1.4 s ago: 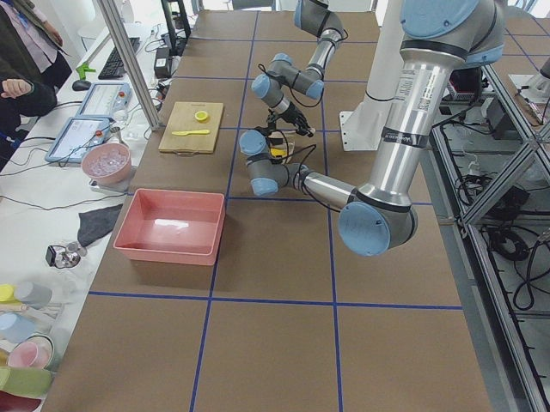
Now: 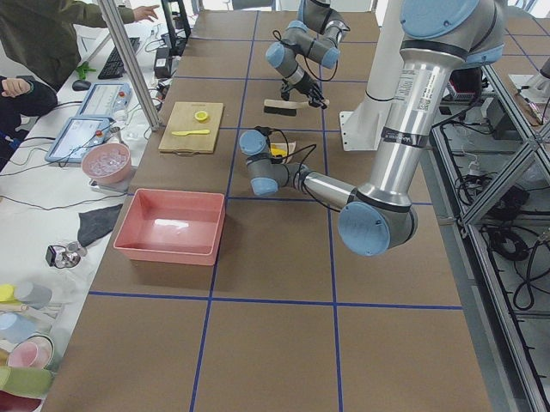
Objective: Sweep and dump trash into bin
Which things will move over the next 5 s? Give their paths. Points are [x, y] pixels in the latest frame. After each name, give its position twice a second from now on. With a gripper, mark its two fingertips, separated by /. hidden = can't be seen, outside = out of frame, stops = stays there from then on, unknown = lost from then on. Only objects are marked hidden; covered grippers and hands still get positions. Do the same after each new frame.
hand brush with black bristles: [284, 107] [277, 87] [270, 68] [263, 48] [267, 48] [272, 49] [274, 49] [277, 50] [279, 50] stops
beige dustpan: [272, 154] [272, 153] [272, 151] [272, 149] [263, 140] [252, 131] [226, 143] [189, 179] [180, 208] [179, 222] [191, 213]
yellow corn cob: [273, 152] [274, 150] [274, 148] [274, 146] [265, 138] [255, 130] [224, 140] [194, 172] [184, 199] [180, 212] [182, 202]
brown toy potato: hidden hidden hidden hidden hidden [227, 122] [202, 132] [172, 167] [161, 199] [156, 216] [162, 210]
tan ginger root: hidden hidden hidden hidden hidden hidden hidden [192, 163] [181, 190] [176, 204] [180, 199]
robot's left gripper: [264, 164]/[272, 163] [264, 164]/[272, 163] [264, 164]/[272, 163] [265, 161]/[273, 160] [263, 151]/[271, 150] [247, 146]/[255, 145] [228, 157]/[237, 155] [212, 190]/[221, 185] [203, 222]/[211, 214] [204, 220]/[211, 212] [210, 203]/[215, 194]
robot's right gripper: [327, 106]/[327, 102] [307, 92]/[308, 89] [297, 68]/[297, 65] [299, 50]/[299, 47] [303, 46]/[303, 44] [306, 47]/[306, 45] [307, 47]/[307, 45] [309, 47]/[308, 45] [310, 47]/[310, 45] [310, 48]/[309, 42] [310, 45]/[309, 38]

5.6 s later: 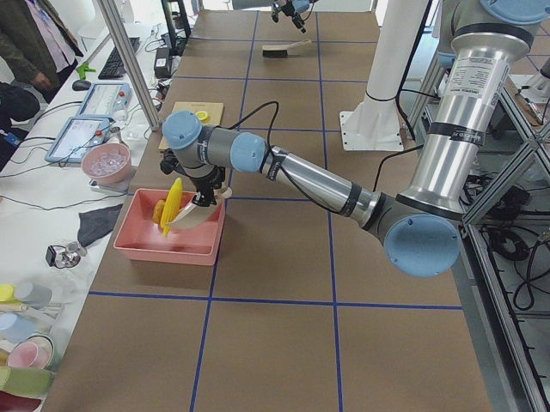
beige dustpan: [198, 211] [196, 199] [195, 187] [195, 171] [201, 146] [207, 120] [232, 111] [255, 114] [258, 127] [260, 139] [262, 149]
yellow corn cob: [172, 206] [167, 210] [161, 213] [157, 216] stops
robot's left gripper: [214, 202]/[219, 194] [214, 202]/[219, 193] [211, 194]/[218, 186] [209, 171]/[217, 164] [214, 153]/[223, 147] [223, 132]/[233, 128] [239, 124]/[249, 121] [245, 132]/[255, 130] [249, 141]/[257, 140] [251, 154]/[260, 153] [250, 166]/[258, 167]
robot's right gripper: [306, 33]/[305, 27] [299, 19]/[299, 14] [292, 7]/[292, 1] [285, 3]/outside [279, 2]/outside [277, 0]/outside stops

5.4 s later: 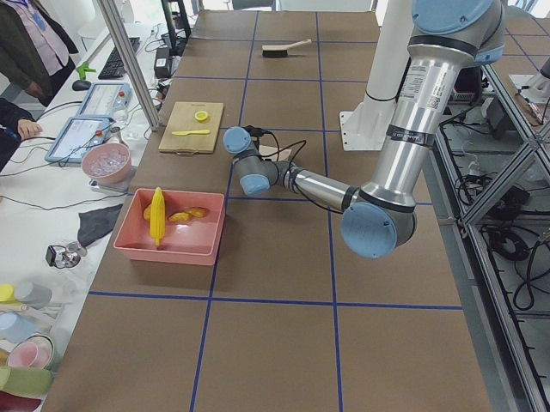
robot's left gripper: [253, 167]/[261, 167] [255, 164]/[262, 164] [255, 163]/[264, 163] [248, 161]/[270, 161] [248, 154]/[270, 153] [224, 146]/[248, 140] [205, 168]/[223, 149] [205, 226]/[216, 201] [217, 278]/[224, 249] [232, 299]/[236, 268] [233, 300]/[237, 270]

